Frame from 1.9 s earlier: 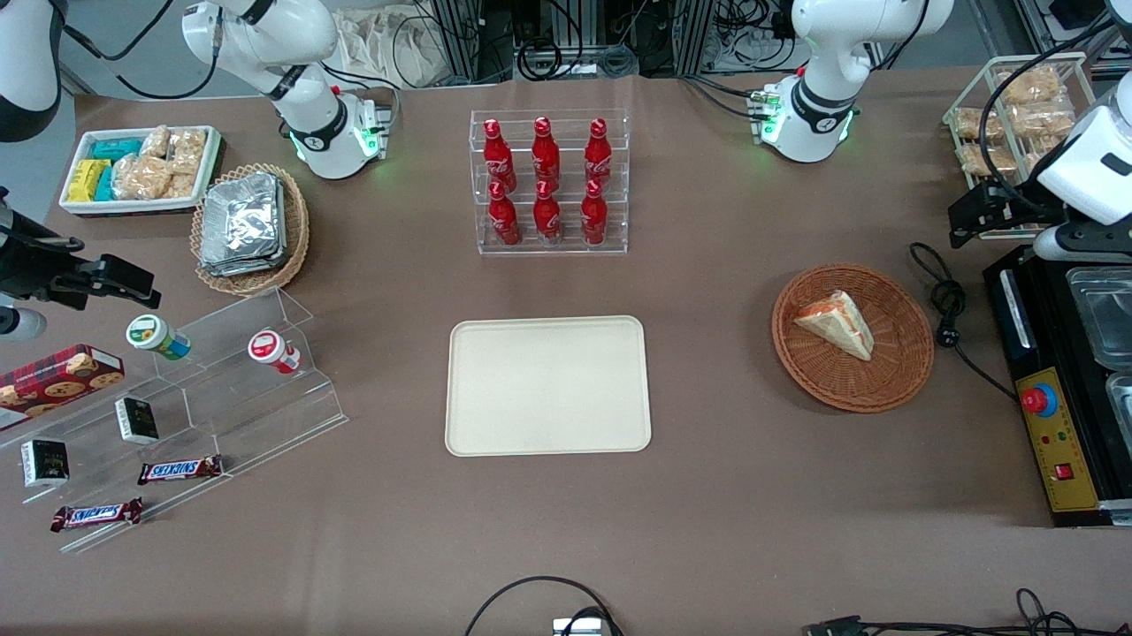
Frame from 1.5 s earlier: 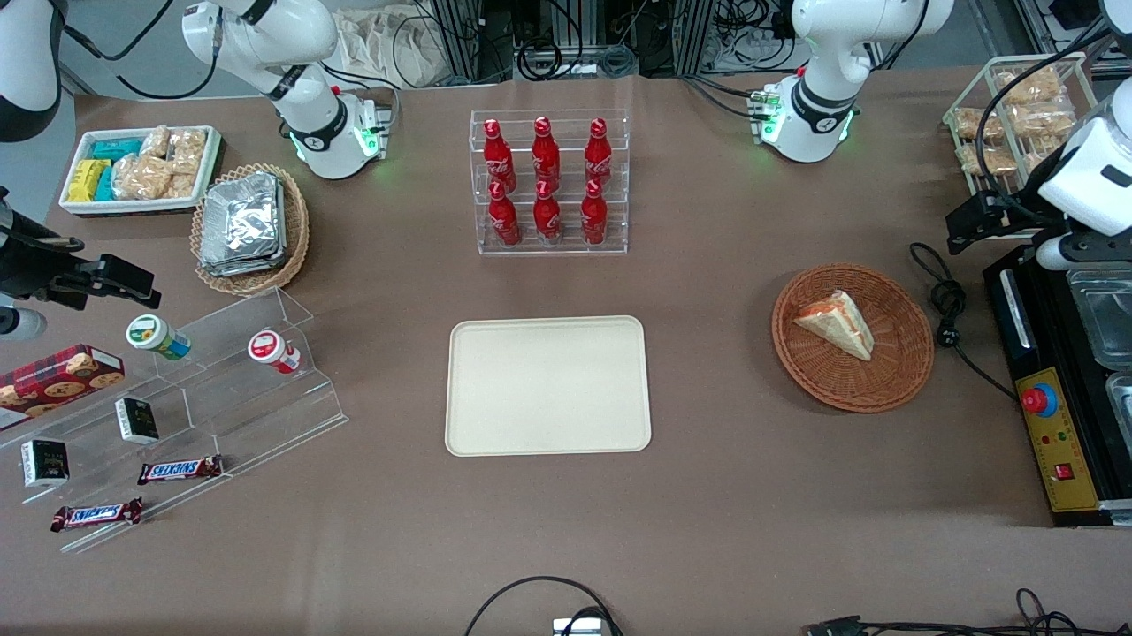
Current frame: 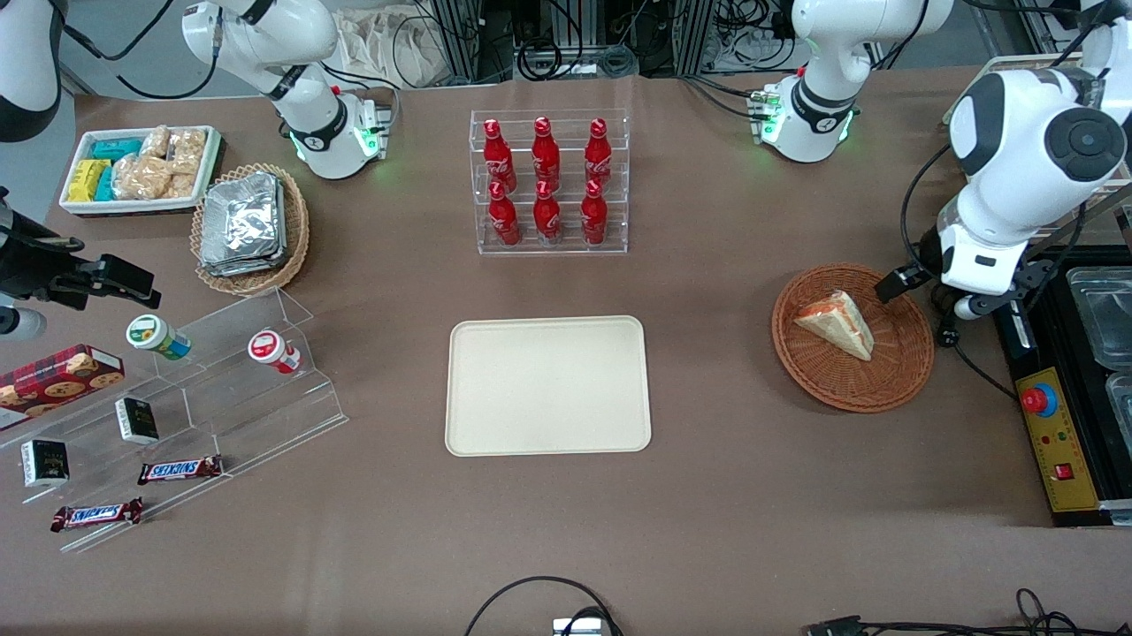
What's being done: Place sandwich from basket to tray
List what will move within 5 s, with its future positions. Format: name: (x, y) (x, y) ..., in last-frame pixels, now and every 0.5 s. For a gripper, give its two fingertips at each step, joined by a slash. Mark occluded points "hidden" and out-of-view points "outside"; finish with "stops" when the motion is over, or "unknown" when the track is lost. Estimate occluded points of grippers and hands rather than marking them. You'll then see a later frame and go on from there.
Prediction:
triangular sandwich: (838, 323) (838, 323) (838, 323) (838, 323) (838, 323) (838, 324) (837, 325) (840, 324) (852, 320) (863, 319) (824, 327)
gripper: (883, 298)/(929, 272) (867, 308)/(904, 277) (856, 317)/(886, 284) (843, 331)/(867, 296) (830, 335)/(853, 301) (823, 335)/(845, 302) (819, 327)/(829, 314) (829, 315)/(839, 307) (844, 301)/(858, 296) (854, 299)/(870, 298) (814, 303)/(831, 303)

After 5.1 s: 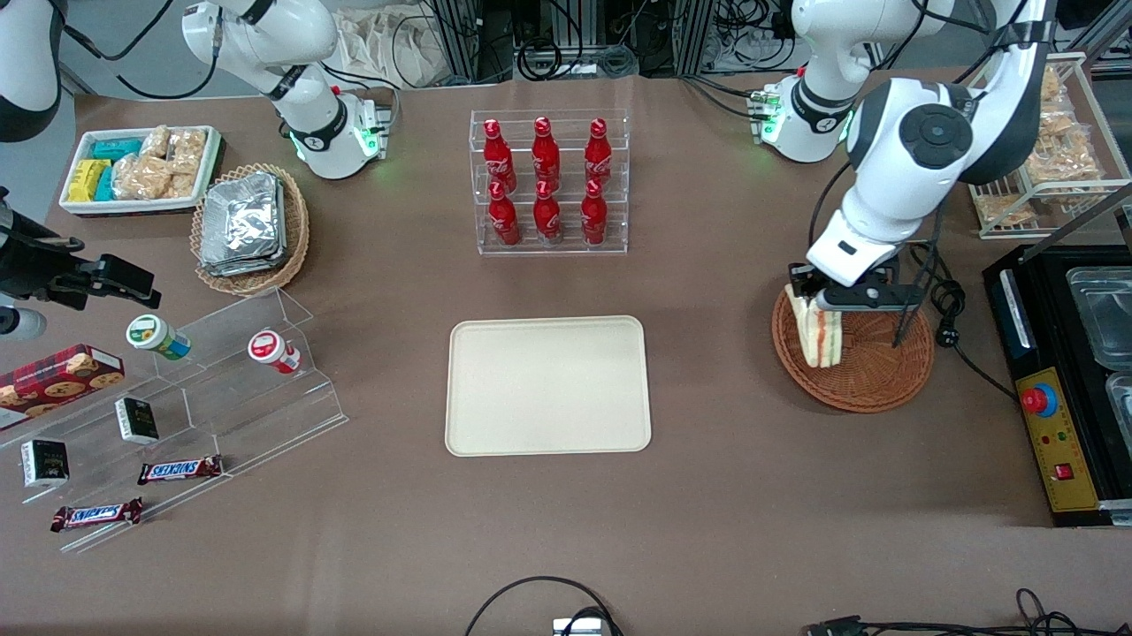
triangular sandwich: (817, 329) (747, 332) (677, 336) (626, 342) (614, 355) (610, 360) stops
gripper: (807, 304)/(824, 303) (728, 307)/(745, 306) (662, 307)/(679, 306) (616, 311)/(634, 312) (607, 328)/(625, 330) (601, 344)/(620, 347) (599, 348)/(617, 350) (598, 349)/(618, 352) (591, 352)/(631, 355) (591, 371)/(637, 370) (607, 371)/(662, 361)

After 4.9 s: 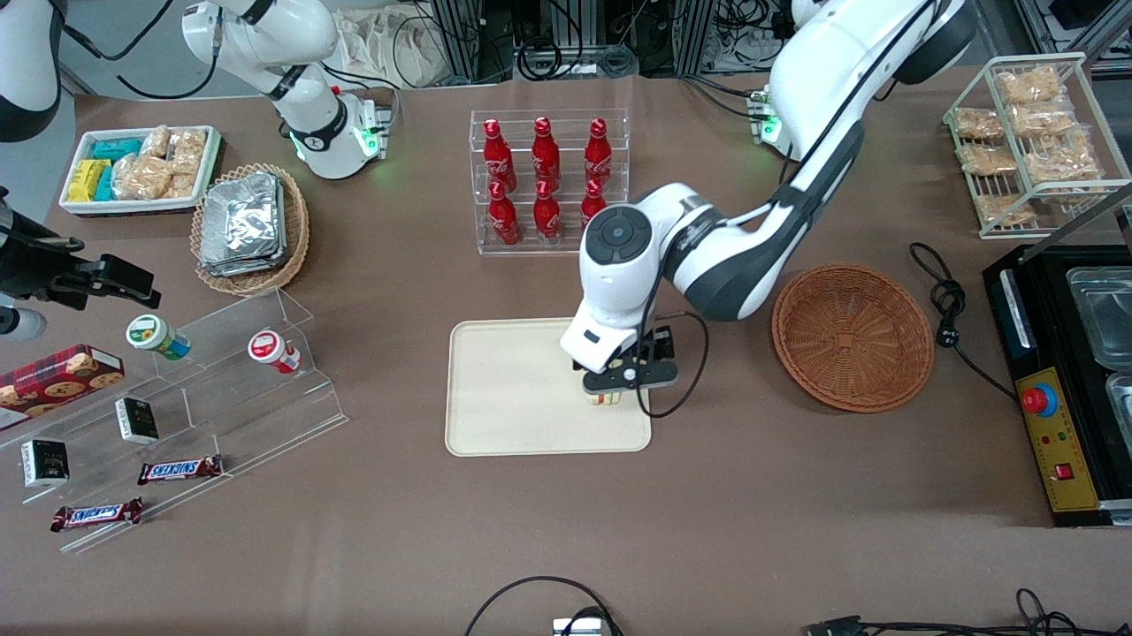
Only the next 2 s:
gripper: (597, 373)/(651, 365) (681, 369)/(740, 348) (765, 365)/(827, 341) (790, 357)/(855, 336) (881, 329)/(955, 319)

